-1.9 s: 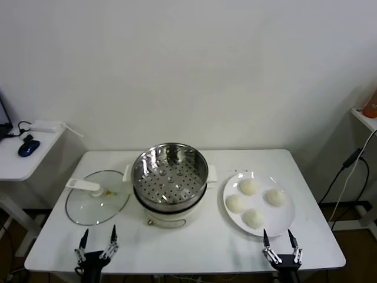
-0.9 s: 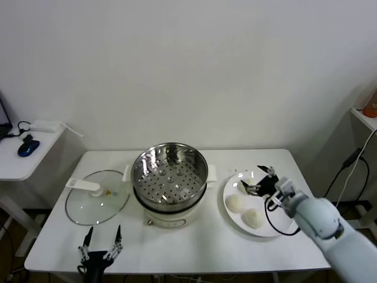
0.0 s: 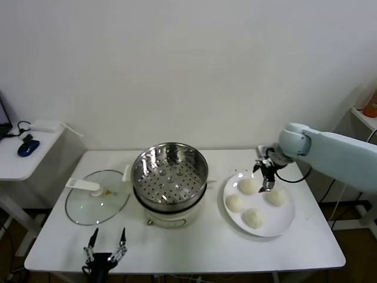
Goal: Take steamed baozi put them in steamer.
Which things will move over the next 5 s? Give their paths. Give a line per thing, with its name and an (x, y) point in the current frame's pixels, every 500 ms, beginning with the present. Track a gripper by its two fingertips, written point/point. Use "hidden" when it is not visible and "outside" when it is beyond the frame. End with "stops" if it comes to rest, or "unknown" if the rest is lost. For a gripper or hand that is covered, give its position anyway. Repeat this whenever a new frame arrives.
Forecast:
white baozi: (249, 186) (249, 186) (247, 186) (241, 172) (235, 158) (202, 145) (178, 150) (171, 161) (172, 165) stops
robot's left gripper: (97, 226)/(123, 226) (95, 230)/(121, 231) (95, 232)/(120, 232) (93, 233)/(119, 233) stops
robot's right gripper: (257, 172)/(262, 191) (254, 175)/(258, 192) (249, 177)/(253, 193) (248, 174)/(251, 187) (228, 144)/(235, 157) (189, 134)/(203, 144) (168, 146)/(183, 153) (164, 156)/(179, 163) (161, 153)/(180, 162) (190, 142)/(206, 157) (234, 158)/(243, 178)

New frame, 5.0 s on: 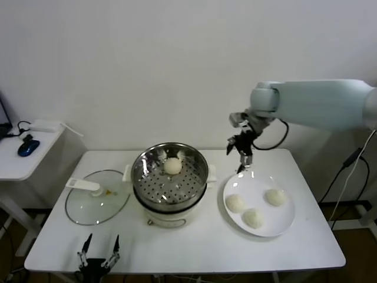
white baozi: (236, 203) (236, 203) (236, 203) (235, 199) (232, 191) (207, 162) (167, 156) (152, 173) (151, 178) stops
robot's right gripper: (234, 158)/(243, 178) (250, 184)/(256, 204) (241, 190)/(243, 210) (237, 194)/(238, 210) (234, 181)/(235, 195) (210, 150)/(210, 165) (164, 147)/(163, 161) (153, 167)/(153, 181) (154, 165)/(153, 185) (197, 157)/(199, 177) (254, 182)/(260, 204)

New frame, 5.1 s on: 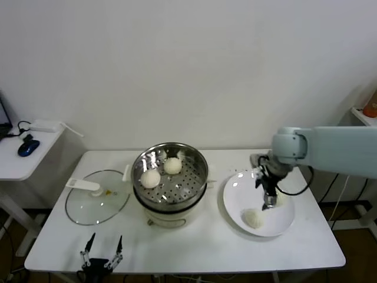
white baozi: (254, 218) (254, 218) (254, 218) (247, 202) (239, 183) (202, 172) (179, 179) (168, 190) (165, 193) stops
robot's right gripper: (260, 189)/(265, 211) (261, 204)/(265, 225) (256, 204)/(258, 224) (254, 206)/(255, 221) (237, 173)/(244, 189) (197, 162)/(212, 172) (166, 179)/(181, 184) (158, 188)/(174, 192) (182, 163)/(205, 171) (245, 154)/(260, 172) (271, 174)/(280, 193)

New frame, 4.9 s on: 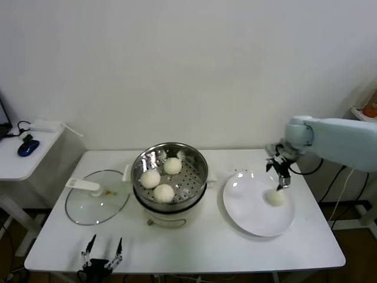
white baozi: (276, 197) (276, 197) (276, 197) (275, 189) (256, 164) (215, 150) (188, 161) (188, 175) stops
robot's right gripper: (269, 170)/(278, 189) (275, 182)/(282, 201) (277, 186)/(283, 202) (278, 184)/(283, 198) (263, 155)/(267, 170) (219, 137)/(220, 153) (191, 150)/(192, 164) (192, 165)/(192, 179) (195, 158)/(195, 178) (210, 139)/(206, 160) (199, 122)/(187, 146)

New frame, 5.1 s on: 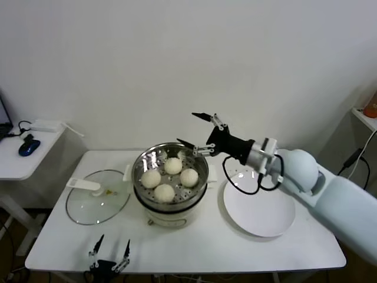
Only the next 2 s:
robot's right gripper: (195, 116)/(181, 141) (238, 149)/(216, 164) (262, 224)/(239, 230) (275, 241)/(251, 243) (277, 246)/(253, 247)

